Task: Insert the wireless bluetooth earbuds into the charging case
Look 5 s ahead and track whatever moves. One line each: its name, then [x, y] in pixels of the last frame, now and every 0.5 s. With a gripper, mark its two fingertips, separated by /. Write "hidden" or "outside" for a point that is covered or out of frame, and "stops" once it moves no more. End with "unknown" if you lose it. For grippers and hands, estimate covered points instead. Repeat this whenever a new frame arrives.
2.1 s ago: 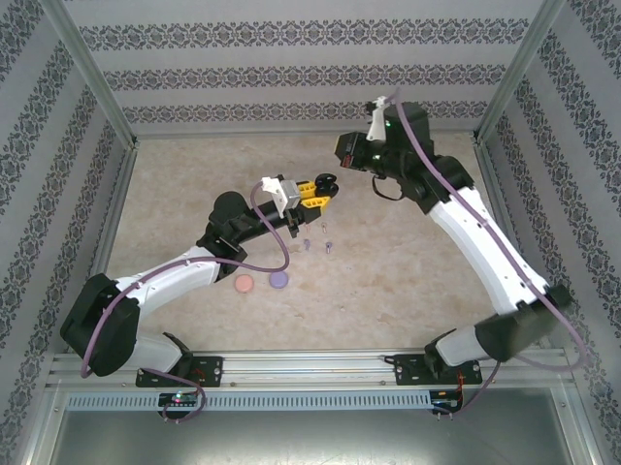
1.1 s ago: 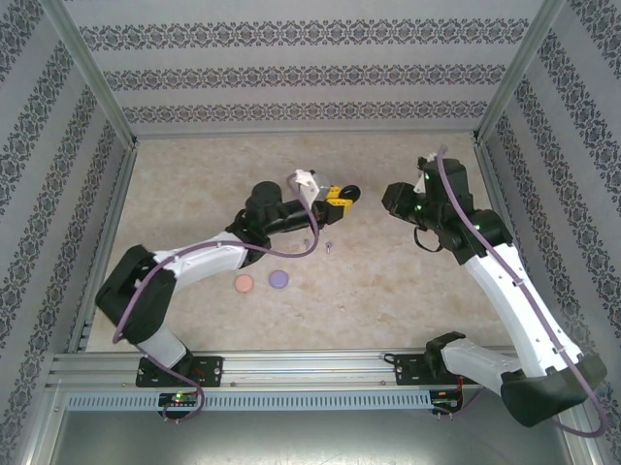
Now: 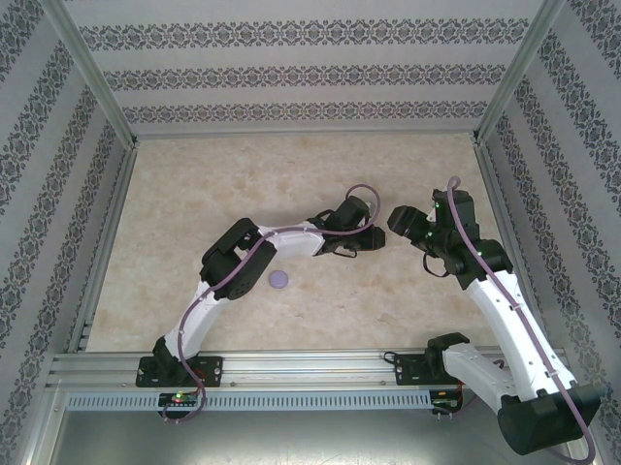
purple charging case: [278, 279] [278, 279] [278, 279] [278, 279] [278, 279] [278, 279] [279, 279] [280, 280] [300, 261] [334, 229] [330, 225]
robot's left gripper: [375, 242]/[382, 241] [353, 231]/[373, 231] [296, 199]/[326, 201] [215, 196]/[251, 189] [175, 202]/[202, 181] [177, 208]/[203, 187] [179, 208]/[204, 187] [179, 208]/[204, 187] [193, 211]/[216, 190] [261, 217]/[281, 211] [306, 232]/[318, 234]
robot's right gripper: [394, 218]/[415, 231] [399, 216]/[423, 230] [383, 232]/[406, 244] [311, 259]/[337, 257] [271, 267]/[296, 257] [268, 278]/[291, 267] [271, 279]/[290, 271] [273, 280]/[287, 275] [283, 269]/[298, 265] [329, 223]/[342, 229] [326, 213]/[336, 223]

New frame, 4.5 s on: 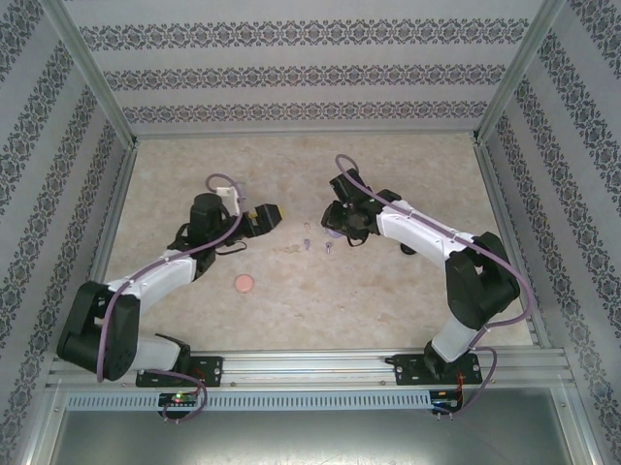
purple charging case: [334, 229] [330, 225] [325, 221] [321, 217] stops
robot's left gripper: [263, 217]/[282, 212] [306, 232]/[318, 234] [312, 226]/[321, 227] [317, 219]/[323, 220] [319, 218]/[323, 219] [321, 219]/[323, 220] [324, 216]/[325, 216] [324, 221]/[326, 222] [324, 219]/[325, 220] stops
robot's right gripper: [329, 223]/[343, 229] [326, 213]/[336, 223] [320, 208]/[328, 220] [320, 208]/[327, 220] [319, 208]/[327, 221] [334, 196]/[346, 218] [347, 214]/[365, 222] [332, 221]/[347, 224] [349, 226]/[362, 231] [342, 214]/[354, 217] [329, 212]/[339, 214]

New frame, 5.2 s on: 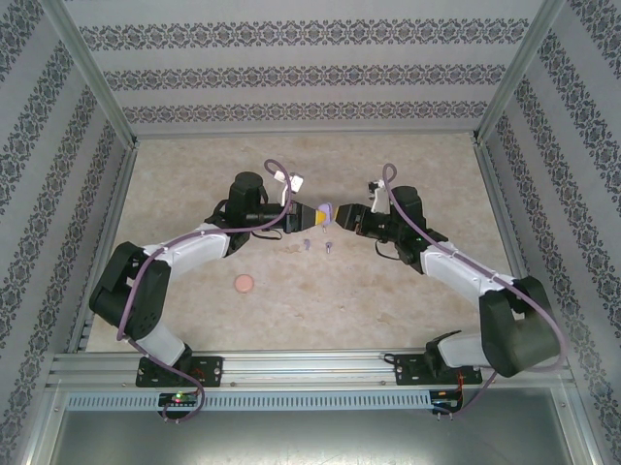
robot's left gripper: [322, 216]/[324, 216] [323, 217]/[324, 218] [325, 213]/[326, 214] [326, 213]/[327, 213] [328, 212]/[329, 213] [328, 212]/[329, 212] [329, 213]/[330, 214] [330, 211]/[332, 214] [313, 197]/[323, 205] [312, 213]/[318, 222] [315, 222]/[318, 228]
robot's right gripper: [334, 213]/[343, 217] [342, 213]/[351, 215] [335, 217]/[341, 219] [335, 216]/[341, 217] [340, 214]/[345, 215] [336, 216]/[341, 217] [335, 214]/[338, 214] [336, 213]/[337, 213] [339, 209]/[339, 209] [333, 212]/[333, 212] [328, 223]/[328, 223]

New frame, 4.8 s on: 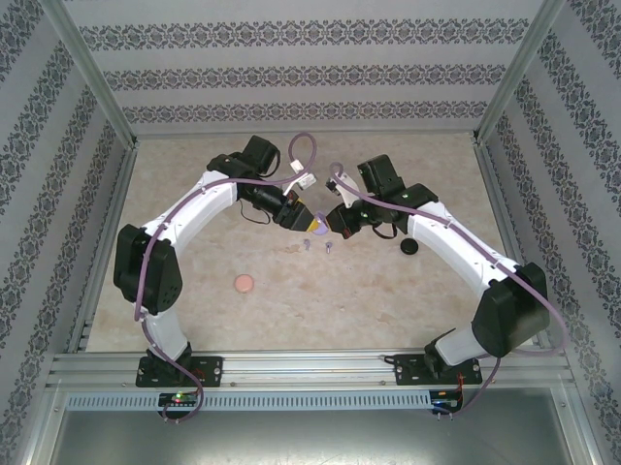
purple charging case: [319, 224] [319, 222] [319, 221] [316, 218] [303, 206] [281, 189] [271, 174] [263, 164] stops
robot's left gripper: [313, 219]/[317, 227] [316, 224]/[319, 229] [318, 226]/[320, 229] [318, 226]/[320, 228] [304, 211]/[306, 213] [282, 192]/[286, 195] [274, 176]/[278, 180] [267, 166]/[271, 170] stops
robot's right gripper: [328, 222]/[328, 222] [327, 222]/[327, 222] [326, 219]/[326, 219] [326, 218]/[327, 217] [350, 205]/[366, 200] [333, 232]/[350, 234] [304, 234]/[318, 235] [301, 239]/[313, 238] stops

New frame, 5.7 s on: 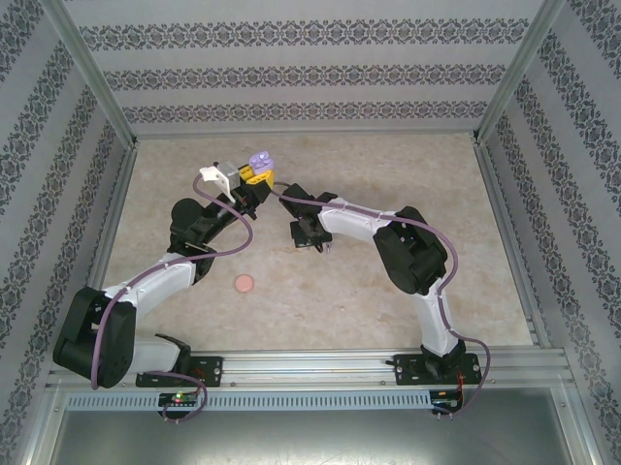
purple charging case: [261, 163] [273, 171] [284, 180] [297, 183] [313, 178] [314, 177] [315, 176] [315, 175] hidden [318, 177] [318, 177]
robot's left gripper: [266, 167]/[270, 171] [266, 168]/[271, 172] [276, 175]/[281, 179] [304, 189]/[308, 195] [316, 181]/[320, 187] [319, 179]/[323, 185] [320, 177]/[324, 183] [320, 177]/[324, 183] [322, 181]/[326, 188] stops
robot's right gripper: [307, 241]/[310, 241] [315, 231]/[319, 231] [341, 210]/[345, 209] [344, 168]/[348, 167] [331, 168]/[335, 167] [324, 165]/[328, 163] [318, 167]/[321, 165] [317, 167]/[320, 166] [312, 176]/[314, 175] [322, 171]/[323, 171] [326, 162]/[327, 162]

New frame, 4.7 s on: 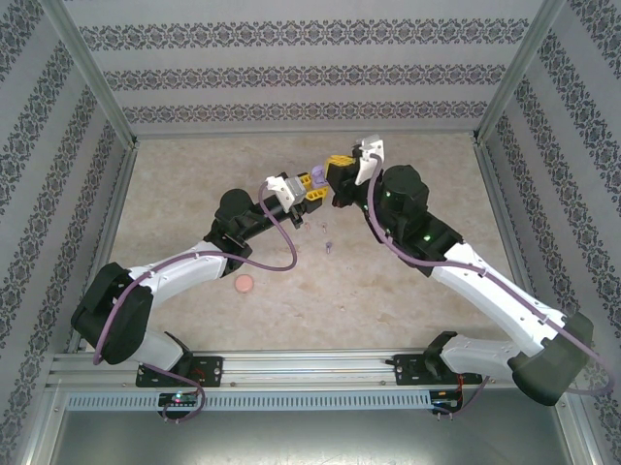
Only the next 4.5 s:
robot's right gripper: [328, 161]/[330, 161] [324, 165]/[325, 165] [326, 166]/[327, 166] [324, 170]/[325, 170] [323, 177]/[324, 177] [330, 181]/[331, 180] [333, 180]/[334, 179] [331, 181]/[332, 181] [331, 187]/[331, 186] [318, 194]/[331, 187]

